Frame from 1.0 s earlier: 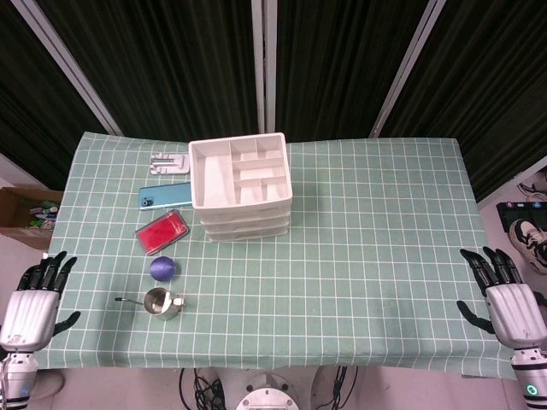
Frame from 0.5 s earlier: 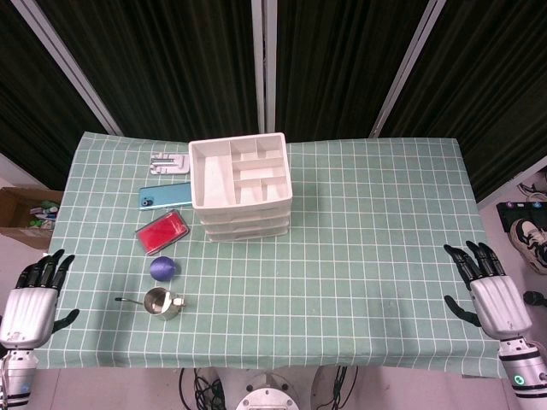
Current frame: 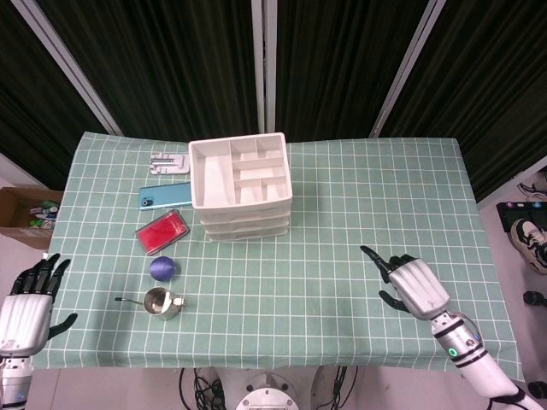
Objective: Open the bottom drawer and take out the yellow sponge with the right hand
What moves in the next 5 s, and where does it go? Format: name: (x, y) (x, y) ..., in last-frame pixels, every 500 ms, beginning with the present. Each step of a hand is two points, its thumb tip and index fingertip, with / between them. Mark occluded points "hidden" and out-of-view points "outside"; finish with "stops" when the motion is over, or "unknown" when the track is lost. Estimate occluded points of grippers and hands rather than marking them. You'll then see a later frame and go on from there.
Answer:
clear plastic drawer: (247, 222) (247, 222) (247, 222) (247, 222) (248, 223) (252, 225) (256, 237) (256, 237) (256, 237) (257, 242) (262, 254)
yellow sponge: hidden hidden hidden hidden hidden hidden (245, 233) (245, 233) (245, 233) (247, 238) (252, 254)
left robot hand: (76, 314)/(69, 260) (67, 319)/(57, 265) (64, 317)/(50, 263) (57, 318)/(41, 263) (54, 319)/(35, 266) (54, 319)/(34, 266) (54, 319)/(34, 267) (57, 318)/(39, 264) (59, 317)/(45, 261) stops
right robot hand: (380, 292)/(361, 247) (306, 268)/(285, 246) (262, 261)/(255, 245) (258, 253)/(253, 240) (260, 251)/(255, 238) (262, 254)/(257, 241) (263, 268)/(258, 257) (266, 267)/(249, 245) (279, 249)/(266, 232) (285, 254)/(276, 241) (300, 278)/(284, 258)

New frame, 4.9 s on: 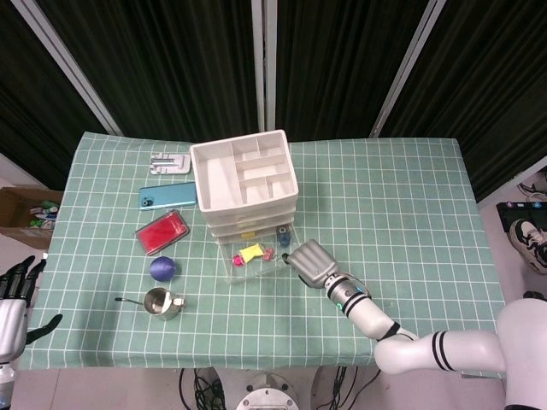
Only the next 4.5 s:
yellow sponge: (251, 253) (255, 257) (255, 257) hidden hidden hidden hidden hidden hidden (290, 304)
left robot hand: (62, 315)/(45, 261) (62, 315)/(45, 261) (61, 315)/(44, 261) (58, 318)/(40, 264) (56, 319)/(37, 267) (56, 319)/(37, 267) (55, 320)/(36, 267) (56, 320)/(37, 267) (63, 319)/(46, 266) (62, 320)/(45, 266)
right robot hand: (299, 277)/(284, 257) (303, 281)/(287, 261) (277, 260)/(256, 238) (255, 262)/(241, 249) (243, 262)/(232, 255) (244, 261)/(236, 253) (248, 261)/(242, 254) (257, 271)/(249, 263) (285, 300)/(271, 289) (285, 304)/(252, 281)

